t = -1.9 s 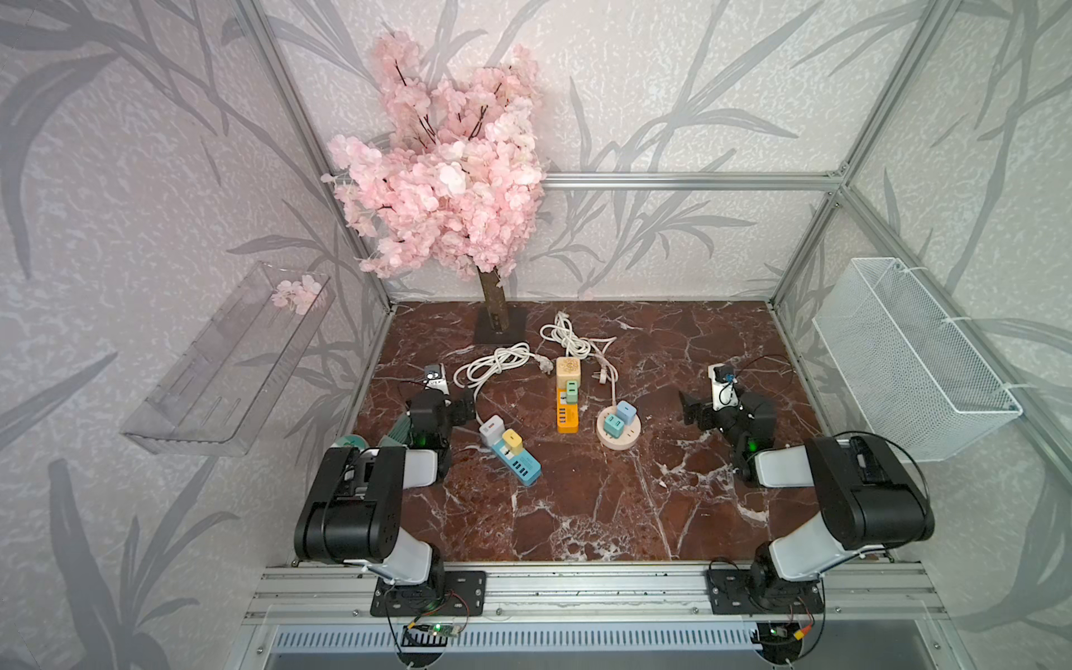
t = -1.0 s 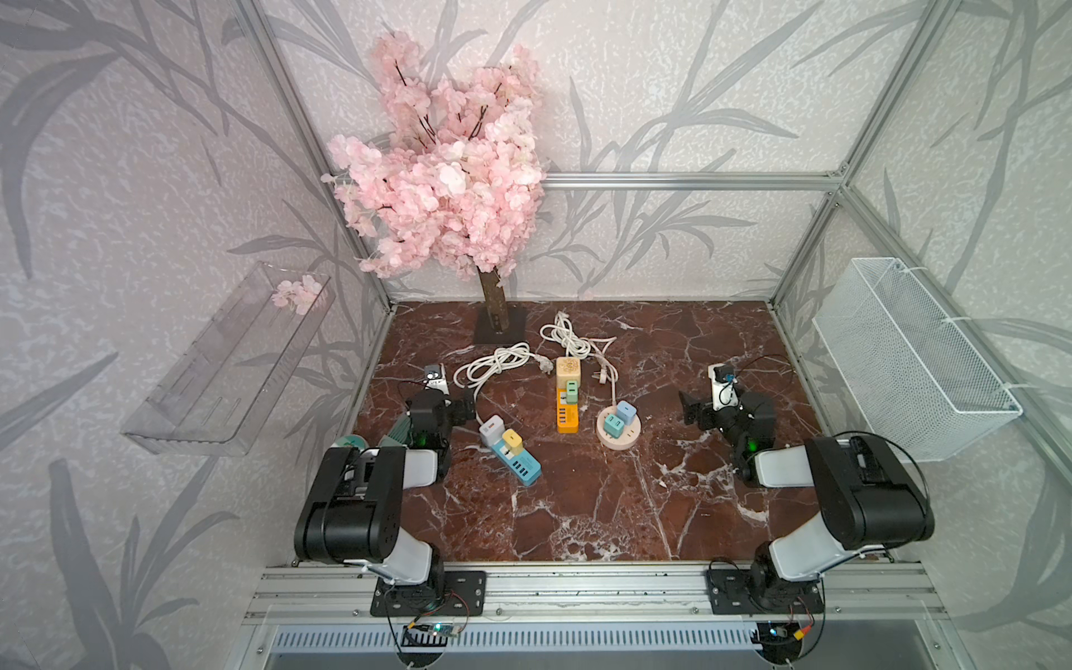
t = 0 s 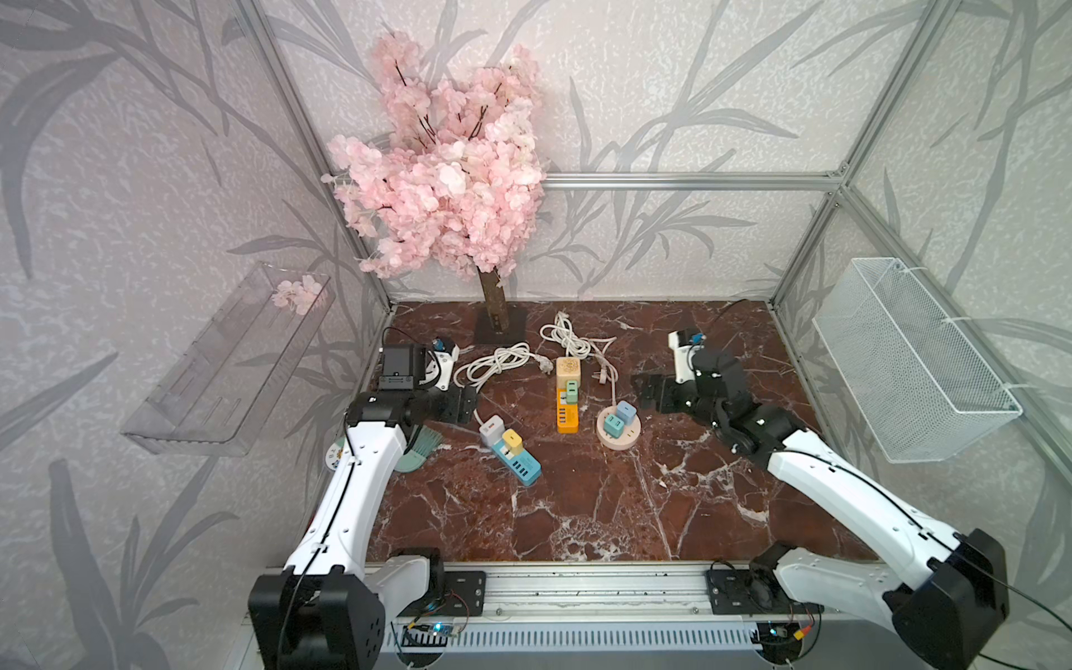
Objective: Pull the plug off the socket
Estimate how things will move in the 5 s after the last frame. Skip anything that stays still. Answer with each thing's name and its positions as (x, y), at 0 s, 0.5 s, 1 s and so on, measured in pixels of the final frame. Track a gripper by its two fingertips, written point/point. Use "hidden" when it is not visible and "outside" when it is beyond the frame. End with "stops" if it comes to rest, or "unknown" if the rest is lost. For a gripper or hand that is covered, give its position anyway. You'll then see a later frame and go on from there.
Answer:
left gripper: (474, 420)/(477, 392) (466, 427)/(473, 399) (480, 430)/(486, 405) (484, 432)/(491, 409) stops
right gripper: (638, 407)/(633, 377) (560, 466)/(546, 443) (534, 479)/(519, 458) (523, 465)/(508, 445) stops

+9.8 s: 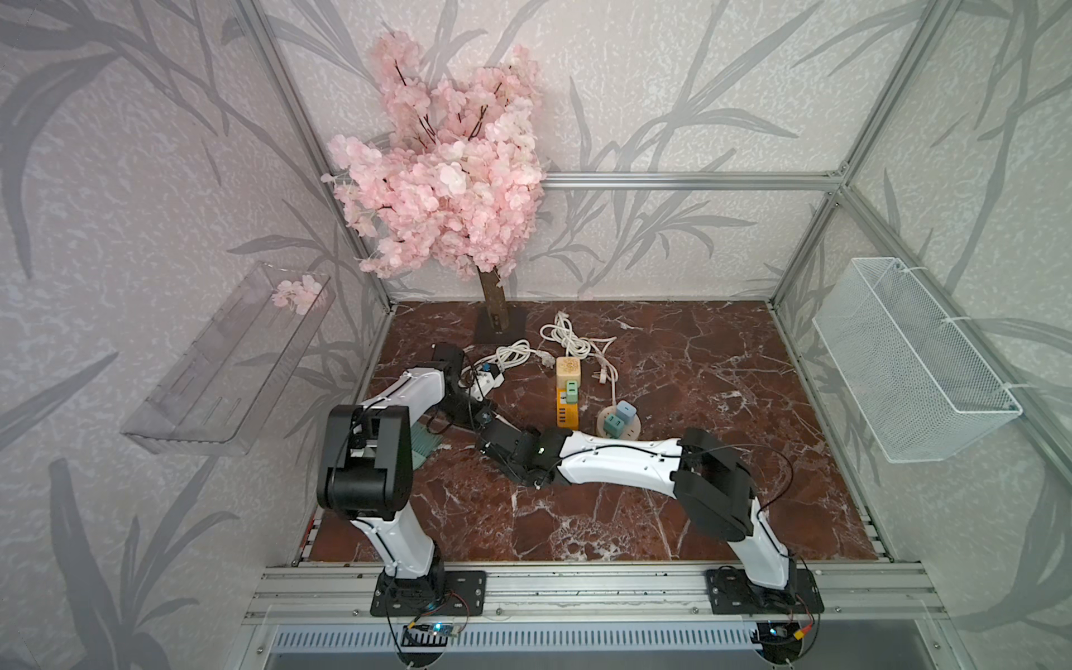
left gripper: (491, 429)/(499, 410) (486, 427)/(494, 407) (472, 427)/(479, 399) (482, 447)/(487, 420) (487, 441)/(491, 416) stops
right gripper: (521, 482)/(503, 466) (523, 476)/(504, 457) (523, 467)/(506, 449) (518, 452)/(501, 437) stops

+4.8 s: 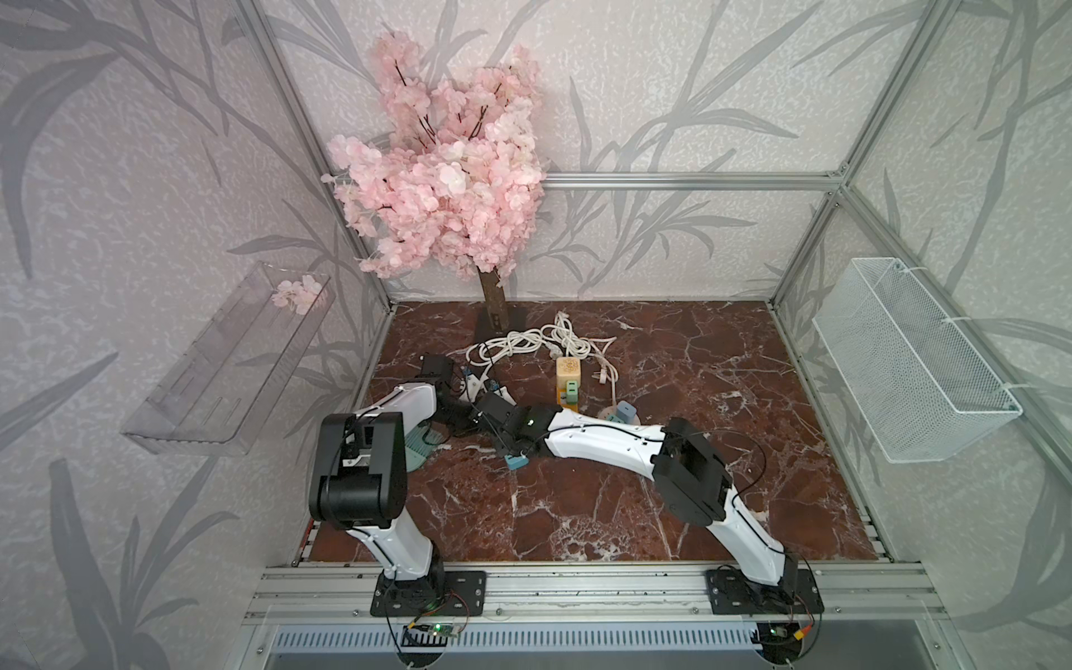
yellow plug: hidden hidden hidden hidden hidden (612, 400) (667, 404) (669, 366) (667, 352) stops
right gripper: (516, 454)/(496, 446) (514, 442)/(496, 435) (510, 446)/(492, 439) (509, 451)/(491, 444) (557, 433)/(546, 416) (616, 416)/(614, 390) (670, 417)/(674, 396) (670, 377)/(676, 358) (667, 362)/(673, 343) (662, 369)/(677, 349) (612, 386)/(617, 362)

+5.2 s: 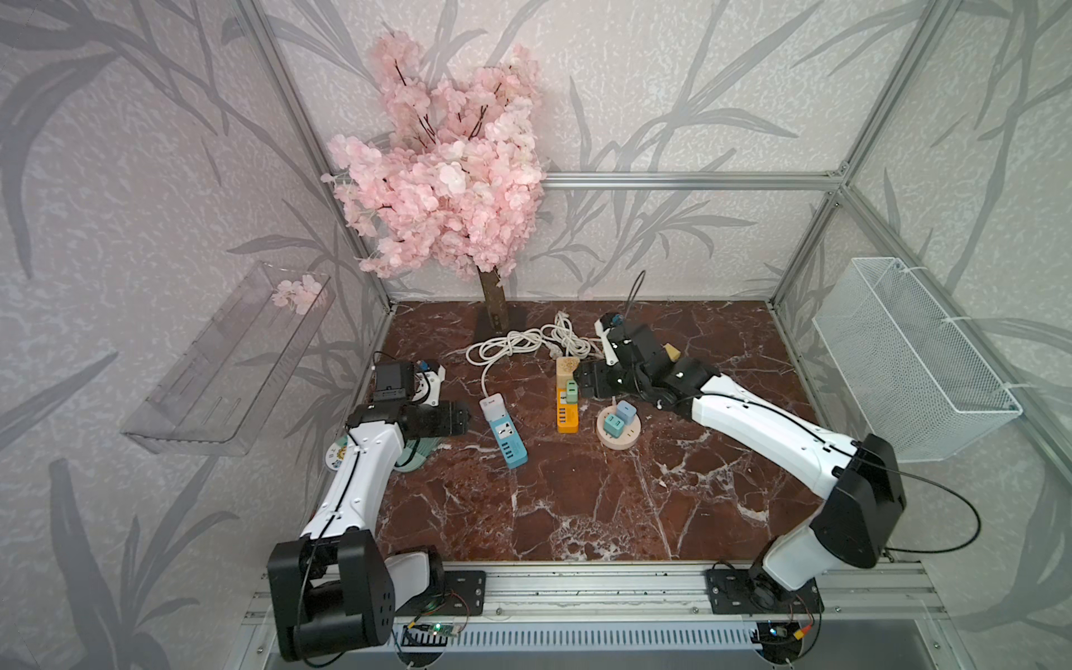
left gripper: (466, 434)/(467, 405) (451, 429)/(446, 402) (464, 477)/(481, 452) (499, 486)/(516, 461) (506, 479)/(521, 456) (514, 477)/(524, 454) stops
right gripper: (580, 395)/(576, 368) (486, 420)/(474, 399) (492, 424)/(477, 407) (486, 414)/(469, 397) (486, 414)/(469, 397) (487, 412)/(471, 395) stops

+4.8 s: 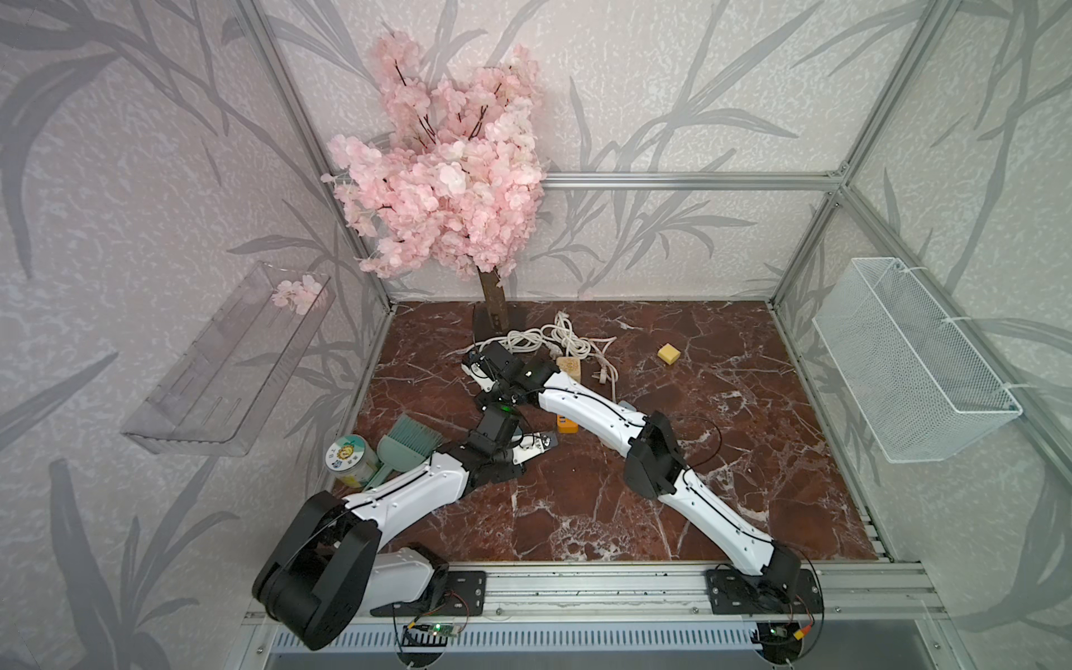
white plug: hidden hidden hidden hidden hidden (658, 390) (682, 391) (699, 380) (701, 366) (701, 357) (700, 353)
left gripper: (516, 476)/(524, 454) (518, 475)/(527, 453) (521, 472)/(529, 451) (522, 472)/(532, 451) (511, 479)/(529, 461) (495, 460)/(513, 437) stops
right gripper: (492, 414)/(477, 400) (492, 414)/(477, 400) (491, 412)/(476, 399) (492, 404)/(478, 391) (511, 384)/(496, 367) (623, 388)/(603, 382) (692, 387)/(670, 387) (711, 373)/(687, 373) (713, 359)/(689, 360) (713, 351)/(690, 353) (713, 348)/(687, 350)

